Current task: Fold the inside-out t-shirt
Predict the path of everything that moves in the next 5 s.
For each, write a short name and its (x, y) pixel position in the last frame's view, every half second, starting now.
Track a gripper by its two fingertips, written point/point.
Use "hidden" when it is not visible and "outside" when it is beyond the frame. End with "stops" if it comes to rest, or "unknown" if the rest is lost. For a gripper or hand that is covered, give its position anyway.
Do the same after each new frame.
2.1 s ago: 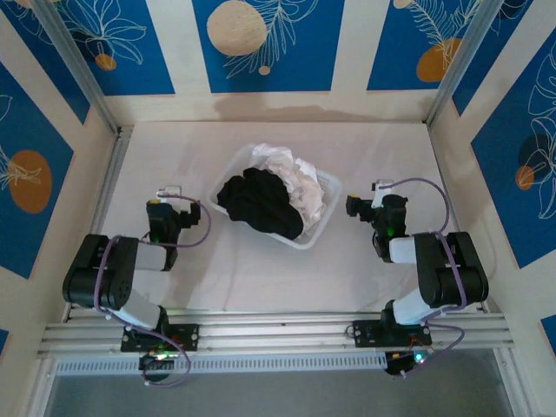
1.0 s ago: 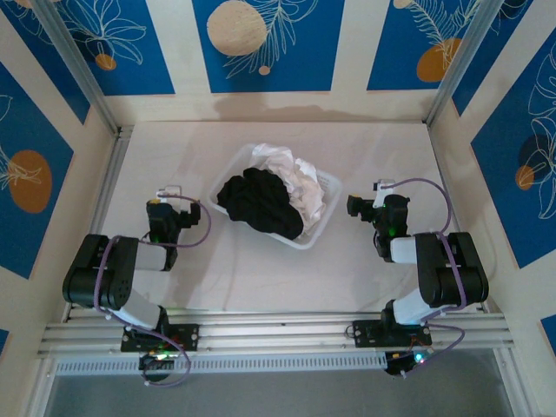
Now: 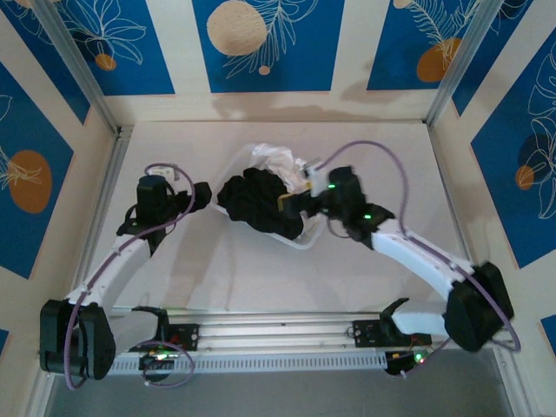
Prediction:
black t-shirt: (261, 203) (258, 202) (249, 185) (229, 176) (210, 213) (206, 210) (202, 206) (198, 208) stops
white plastic basket: (275, 197) (275, 197) (275, 197) (275, 197) (277, 194) (291, 176) (305, 158) (347, 146) (385, 142) (392, 142) (407, 141)
white garment: (293, 185) (293, 185) (293, 185) (293, 185) (295, 182) (307, 169) (319, 156) (360, 147) (398, 144) (404, 142) (419, 139)
robot's left gripper: (177, 193)/(205, 186) (177, 200)/(204, 193) (181, 178)/(205, 169) (123, 175)/(156, 162) (148, 196)/(179, 185) (204, 228)/(227, 224) (207, 222)/(208, 222) (192, 209)/(193, 208) (207, 206)/(208, 206) stops
robot's right gripper: (283, 197)/(306, 186) (260, 202)/(261, 202) (245, 149)/(246, 148) (206, 108)/(207, 108) (221, 181)/(235, 177) (313, 164)/(338, 160) (330, 174)/(340, 172) (395, 169)/(399, 169) (413, 156)/(433, 156) (332, 158)/(352, 155) (374, 157)/(384, 157)

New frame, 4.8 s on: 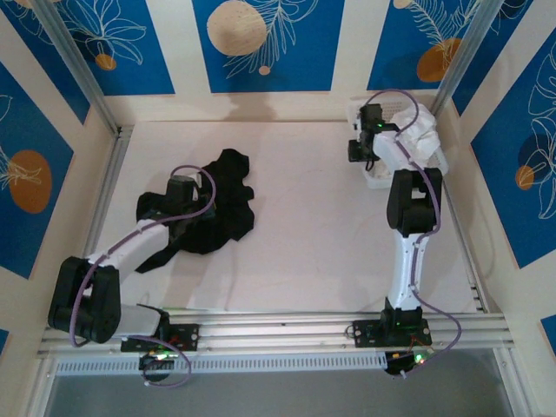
black t-shirt: (200, 211) (201, 211) (230, 222) (242, 228) (245, 209) (249, 174) (258, 142) (247, 159) (245, 187) (250, 197) (257, 202)
white plastic basket: (399, 141) (420, 141) stops
white garment: (411, 140) (432, 138) stops
robot's left gripper: (210, 203)/(211, 203) (218, 206)/(219, 205) (250, 187)/(251, 187) (204, 211)/(231, 209) (190, 237)/(204, 232) (196, 186)/(196, 186) (157, 102)/(157, 102) (123, 93)/(123, 93) (176, 81)/(177, 81) (198, 147)/(218, 142) (183, 208)/(206, 202)
robot's right gripper: (355, 156)/(367, 155) (374, 149)/(394, 150) (301, 169)/(320, 163) (267, 196)/(283, 190) (249, 201)/(253, 199) (289, 141)/(289, 141) (382, 88)/(383, 88) (423, 98)/(424, 97) (379, 77)/(380, 77) (340, 138)/(356, 138) (294, 259)/(308, 252)

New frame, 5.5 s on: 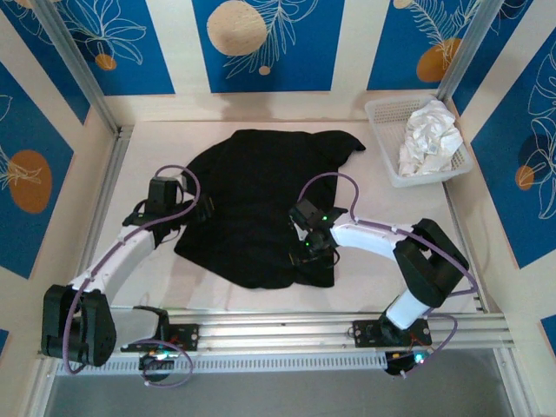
black t-shirt: (263, 207) (263, 207) (262, 207) (262, 203) (263, 202) (267, 194) (276, 167) (289, 184) (277, 143) (242, 124) (255, 171)
robot's left gripper: (184, 211)/(207, 205) (185, 213)/(208, 207) (185, 218)/(208, 212) (199, 247)/(217, 245) (206, 260)/(216, 259) (200, 241)/(200, 241) (169, 151)/(169, 151) (133, 117)/(133, 117) (136, 39)/(136, 39) (115, 91)/(115, 91) (229, 248)/(229, 248)
robot's right gripper: (296, 260)/(304, 258) (300, 256)/(301, 256) (309, 230)/(310, 230) (315, 196)/(315, 197) (315, 196)/(316, 196) (351, 166)/(352, 166) (397, 112)/(397, 112) (418, 116)/(419, 116) (395, 62)/(395, 62) (401, 60)/(401, 60) (358, 183)/(358, 183)

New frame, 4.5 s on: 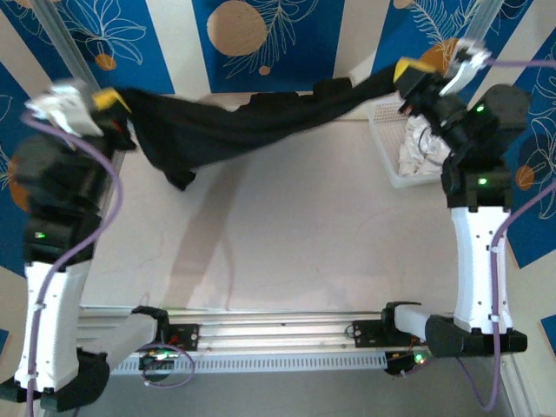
black t-shirt: (242, 124) (255, 171) (258, 181) stops
robot's left gripper: (118, 94)/(119, 94) (229, 248)/(229, 248) (264, 217)/(281, 233) (292, 222)/(299, 232) (296, 223)/(296, 223) (291, 213)/(300, 223) (293, 225)/(298, 233) (296, 222)/(296, 222) (284, 208)/(284, 208) (282, 198)/(282, 198) (279, 202)/(279, 202)
robot's right gripper: (399, 63)/(400, 63) (358, 183)/(358, 183) (361, 181)/(361, 181) (363, 179)/(364, 180) (363, 180)/(364, 180) (362, 184)/(363, 184) (368, 174)/(368, 174) (368, 175)/(369, 175) (364, 179)/(371, 182) (304, 198)/(320, 196) (296, 206)/(300, 206)

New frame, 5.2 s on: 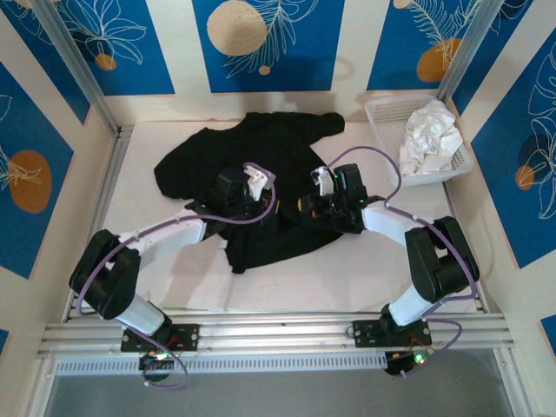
black t-shirt: (258, 185) (258, 185) (258, 185) (258, 185) (257, 185) (258, 185) (261, 185) (267, 190) (273, 190) (279, 176) (271, 204)
robot's left gripper: (278, 203)/(278, 203) (277, 208)/(278, 209) (278, 207)/(290, 215) (287, 208)/(288, 208) (281, 192)/(281, 192) (273, 194)/(274, 194) (291, 181)/(291, 181) (310, 167)/(310, 167) (295, 138)/(295, 138) (206, 109)/(206, 109) (198, 149)/(198, 149)
robot's right gripper: (299, 203)/(300, 203) (304, 196)/(305, 196) (302, 195)/(303, 195) (307, 196)/(317, 198) (271, 246)/(285, 231) (272, 225)/(284, 215) (266, 218)/(280, 205) (258, 198)/(278, 185) (270, 207)/(281, 202) (281, 198)/(281, 198) (272, 190)/(272, 189)

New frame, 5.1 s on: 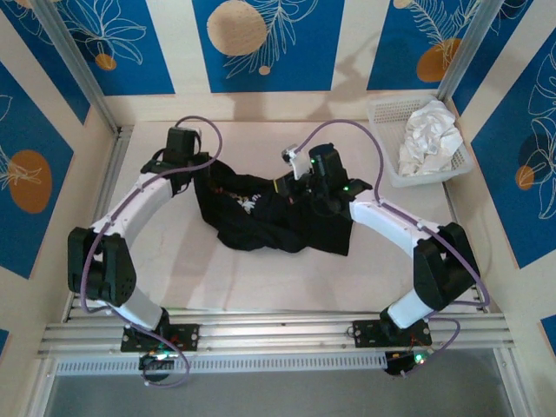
black t-shirt: (269, 212) (274, 214) (275, 213) (283, 213) (283, 204) (280, 194) (271, 210) (271, 210) (271, 210) (287, 202) (308, 191)
robot's left gripper: (198, 161)/(198, 161) (201, 181)/(201, 181) (205, 183)/(206, 183) (188, 198)/(204, 194) (260, 200)/(276, 205) (250, 177)/(250, 177) (220, 196)/(228, 194) (239, 201)/(254, 203) (256, 194)/(256, 194) (216, 82)/(217, 82) (227, 138)/(227, 138)
robot's right gripper: (275, 181)/(276, 181) (284, 166)/(287, 165) (273, 202)/(275, 201) (289, 177)/(290, 177) (290, 184)/(290, 183) (321, 153)/(321, 153) (318, 188)/(318, 188) (317, 194)/(317, 194) (317, 193)/(318, 193) (349, 109)/(350, 109) (352, 123)/(353, 122)

